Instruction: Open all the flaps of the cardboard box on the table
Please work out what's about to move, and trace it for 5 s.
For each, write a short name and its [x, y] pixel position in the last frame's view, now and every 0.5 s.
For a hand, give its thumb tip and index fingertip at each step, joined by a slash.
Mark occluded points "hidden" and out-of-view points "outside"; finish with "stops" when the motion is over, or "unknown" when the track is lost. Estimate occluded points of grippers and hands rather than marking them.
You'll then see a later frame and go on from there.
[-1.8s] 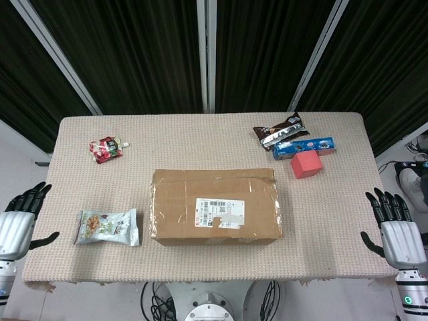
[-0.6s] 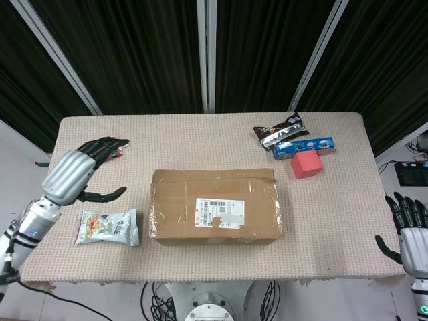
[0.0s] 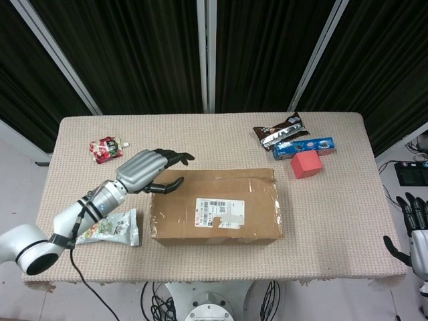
left robot hand: [183, 179]/[187, 164] [187, 182]/[187, 181] [194, 185]/[192, 179] [188, 207]/[184, 204] [177, 219]/[174, 218] [146, 209]/[147, 186] [100, 205]/[93, 157] [73, 212]/[57, 175] [71, 212]/[56, 176] stops
right robot hand: [385, 237]/[398, 197] [394, 235]/[409, 195] [394, 234]/[411, 195] [389, 232]/[405, 193] [381, 228]/[396, 189] [346, 227]/[353, 185] [285, 230]/[277, 183] [251, 230]/[234, 186] [243, 222]/[226, 178] [244, 193]/[230, 149] [242, 156]/[233, 112]

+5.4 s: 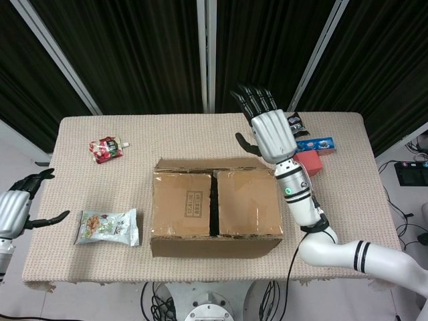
brown cardboard box: [216, 209] [216, 211] [216, 211] [216, 211] [219, 212] [226, 212] [229, 211] [238, 209] [236, 210] [229, 212] [229, 212]
left robot hand: [69, 212]/[54, 177] [74, 212]/[60, 177] [72, 213]/[59, 179] [70, 214]/[57, 180] [70, 213]/[57, 179] [72, 213]/[59, 178] [77, 213]/[64, 177] [85, 213]/[74, 176] [101, 214]/[96, 175] [146, 219]/[160, 188] [209, 228]/[238, 217]
right robot hand: [237, 134]/[232, 93] [228, 175]/[213, 159] [221, 200]/[208, 198] [219, 205]/[209, 203] [224, 206]/[214, 203] [234, 199]/[224, 196] [264, 187]/[254, 185] [321, 182]/[307, 181] [362, 178]/[355, 158] [392, 174]/[395, 136] [409, 175]/[416, 135]

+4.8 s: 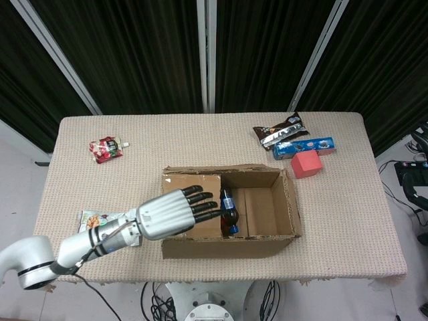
brown cardboard box: [229, 212] [229, 212] [229, 212] [229, 212] [229, 211] [227, 211] [225, 210] [226, 210] [225, 210] [220, 209] [213, 209]
left robot hand: [194, 226]/[225, 212] [231, 231]/[256, 223] [221, 228]/[244, 219] [216, 227]/[236, 218] [211, 226]/[226, 217] [205, 221]/[219, 208] [192, 209]/[209, 199] [180, 202]/[195, 185] [160, 188]/[179, 173] [132, 178]/[155, 160] [94, 170]/[122, 137]
right robot hand: [407, 175]/[413, 134] [413, 176]/[420, 136] [414, 174]/[422, 134] [415, 172]/[423, 132] [415, 172]/[423, 132] [409, 172]/[417, 131] [403, 171]/[411, 130] [398, 171]/[406, 130] [392, 169]/[399, 129] [387, 170]/[392, 130] [387, 172]/[392, 132]

